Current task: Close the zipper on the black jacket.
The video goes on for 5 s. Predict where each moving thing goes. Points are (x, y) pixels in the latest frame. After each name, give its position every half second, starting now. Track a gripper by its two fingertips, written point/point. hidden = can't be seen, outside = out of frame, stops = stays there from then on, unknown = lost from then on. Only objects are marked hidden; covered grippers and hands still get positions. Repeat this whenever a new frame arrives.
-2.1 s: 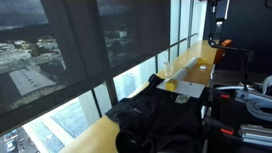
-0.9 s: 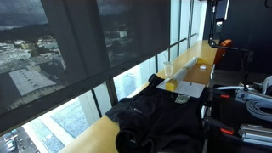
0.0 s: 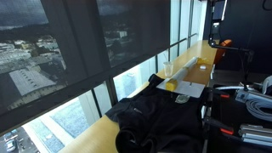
gripper: (216, 31)/(214, 33) (194, 42)/(191, 46) (182, 64)/(177, 68) (178, 74)/(172, 78) (177, 83)/(171, 88) (173, 88)/(169, 94) (174, 91)/(171, 97) (176, 92)/(173, 98) (175, 93)/(172, 99) (174, 93)/(170, 99) (173, 94)/(170, 101)

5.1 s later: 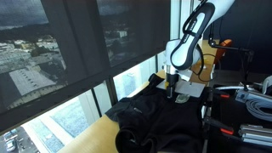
small zipper pull: (172, 96) (170, 97) (169, 97) (168, 99) (167, 102) (165, 105) (163, 106) (161, 109) (159, 114) (157, 119) (154, 125)
gripper: (173, 95)/(170, 101) (171, 97)/(170, 99) (170, 97)/(169, 98) (169, 98)/(169, 99) (167, 102)/(167, 103) (165, 104)/(165, 105) (162, 105)/(162, 106) (159, 106)/(159, 107) (157, 112)/(157, 113) (154, 115)/(154, 116) (150, 121)/(150, 122)

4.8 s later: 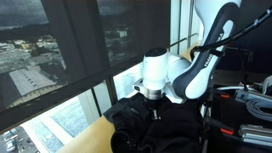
small zipper pull: (156, 122) (152, 128) (150, 136) (149, 140) (148, 145) (147, 149) (146, 150) hidden hidden hidden hidden
gripper: (151, 119)/(152, 120) (147, 123)/(147, 125) (143, 129)/(144, 131) (140, 135)/(141, 137) (138, 140)/(139, 142) (136, 140)/(137, 142) (135, 141)/(136, 143) (130, 146)/(131, 149) (128, 151)/outside outside (117, 140)/outside

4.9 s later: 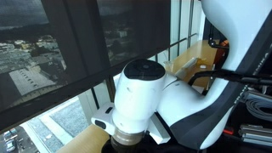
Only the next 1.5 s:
gripper: (117, 151)/outside (126, 99)/(125, 118) (156, 74)/(152, 85) (173, 70)/(167, 75)

